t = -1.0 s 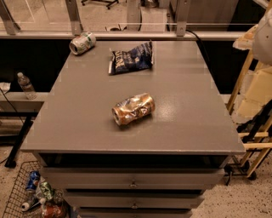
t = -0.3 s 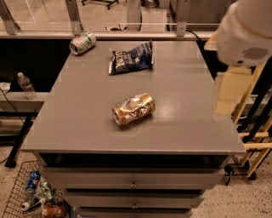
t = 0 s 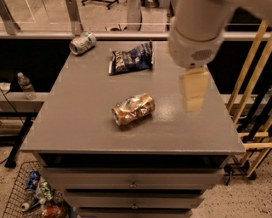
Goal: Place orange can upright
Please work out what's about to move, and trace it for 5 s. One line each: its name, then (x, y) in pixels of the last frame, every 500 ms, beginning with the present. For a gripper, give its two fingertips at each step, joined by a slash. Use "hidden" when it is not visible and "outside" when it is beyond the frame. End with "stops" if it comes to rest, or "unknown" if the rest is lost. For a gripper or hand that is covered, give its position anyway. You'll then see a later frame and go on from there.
orange can: (133, 109) (133, 109) (133, 109) (133, 109) (133, 109) (134, 109) (135, 108) (136, 107) (142, 101) (149, 96) (154, 93)
robot gripper: (193, 115)/(171, 51) (165, 111)/(139, 58) (155, 113)/(130, 63) (142, 118)/(120, 74) (139, 123)/(119, 82) (139, 126)/(121, 89) (139, 126)/(126, 94) (139, 126)/(130, 98) (142, 120)/(138, 95) (145, 115)/(144, 88) (145, 110)/(145, 84)

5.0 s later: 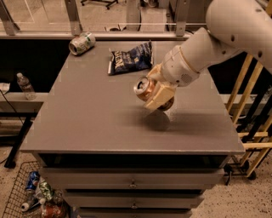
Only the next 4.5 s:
orange can: (154, 93) (151, 95) (157, 91) (161, 90) (162, 91) (161, 92) (161, 92) (160, 92) stops
robot gripper: (145, 110)/(145, 84) (141, 108)/(143, 83) (145, 102)/(148, 79) (149, 96)/(153, 76) (149, 95)/(154, 77) (149, 94)/(155, 78) (149, 94)/(155, 78) (148, 94)/(154, 78) (146, 94)/(154, 76) (144, 103)/(156, 69)

